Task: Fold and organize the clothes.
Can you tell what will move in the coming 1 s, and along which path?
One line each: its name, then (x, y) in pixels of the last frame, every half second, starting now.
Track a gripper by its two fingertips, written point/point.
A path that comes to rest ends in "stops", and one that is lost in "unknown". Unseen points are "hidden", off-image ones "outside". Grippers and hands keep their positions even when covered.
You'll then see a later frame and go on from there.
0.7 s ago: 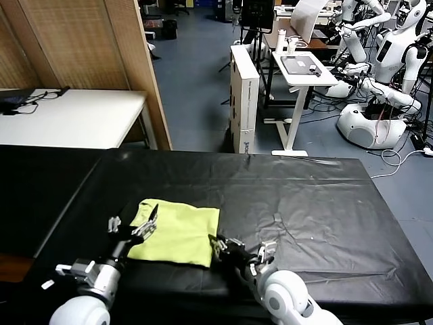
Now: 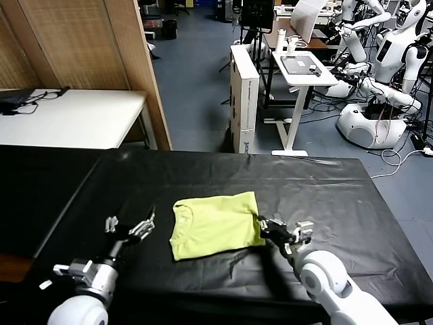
left gripper: (126, 204)/(156, 204) (114, 217)/(143, 217) (110, 251)/(143, 252)
right gripper: (255, 217)/(258, 215) (273, 199)/(297, 195) (298, 223)/(327, 217)

